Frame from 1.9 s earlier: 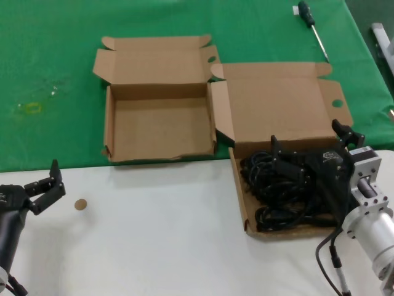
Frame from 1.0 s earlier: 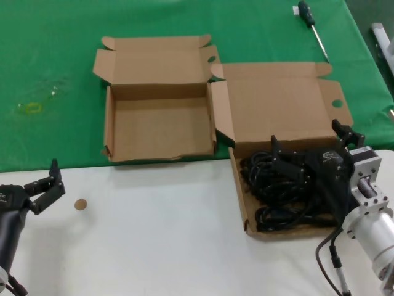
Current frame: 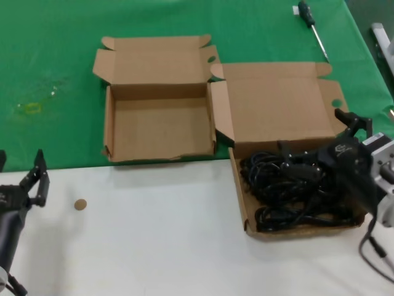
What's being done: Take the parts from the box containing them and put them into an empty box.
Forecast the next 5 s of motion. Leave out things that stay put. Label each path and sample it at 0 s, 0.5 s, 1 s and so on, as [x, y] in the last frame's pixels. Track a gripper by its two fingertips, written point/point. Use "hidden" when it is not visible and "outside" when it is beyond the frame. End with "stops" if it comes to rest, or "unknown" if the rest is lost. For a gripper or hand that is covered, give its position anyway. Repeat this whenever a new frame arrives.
bundled black power cord: [297, 173] [297, 173] [297, 173] [297, 174] [297, 174] [297, 176] [299, 172] [282, 146] [217, 102] [153, 96] [150, 96]
robot's left gripper: [3, 157]/[42, 155] [15, 154]/[32, 153] [21, 153]/[26, 153] stops
robot's right gripper: [283, 144]/[337, 114] [292, 171]/[323, 115] [320, 198]/[320, 134] [325, 205]/[317, 145] [320, 200]/[312, 149] [314, 190]/[310, 163] [314, 182]/[312, 168] [304, 158]/[303, 147] [235, 113]/[235, 101] [171, 107]/[171, 96] [163, 107]/[163, 97]

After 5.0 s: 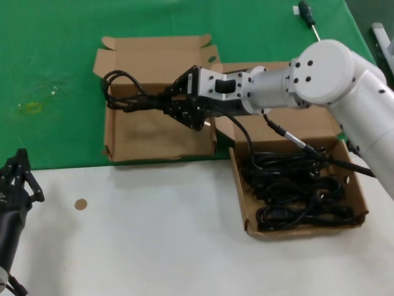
bundled black power cord: [150, 96] [155, 111] [159, 120] stops
robot's left gripper: [21, 153]/[26, 153] [21, 153]/[26, 153] [21, 153]/[26, 153] [21, 153]/[26, 153] [18, 154]/[29, 153] [10, 155]/[36, 154] outside/[49, 157] outside/[54, 160] stops
robot's right gripper: [163, 107]/[163, 97] [168, 107]/[169, 96] [169, 109]/[170, 89] [172, 113]/[175, 70] [170, 120]/[177, 66] [166, 125]/[188, 69] [178, 125]/[214, 77] [206, 126]/[253, 89] [247, 132]/[302, 109] [276, 139]/[334, 124] [276, 139]/[334, 124]

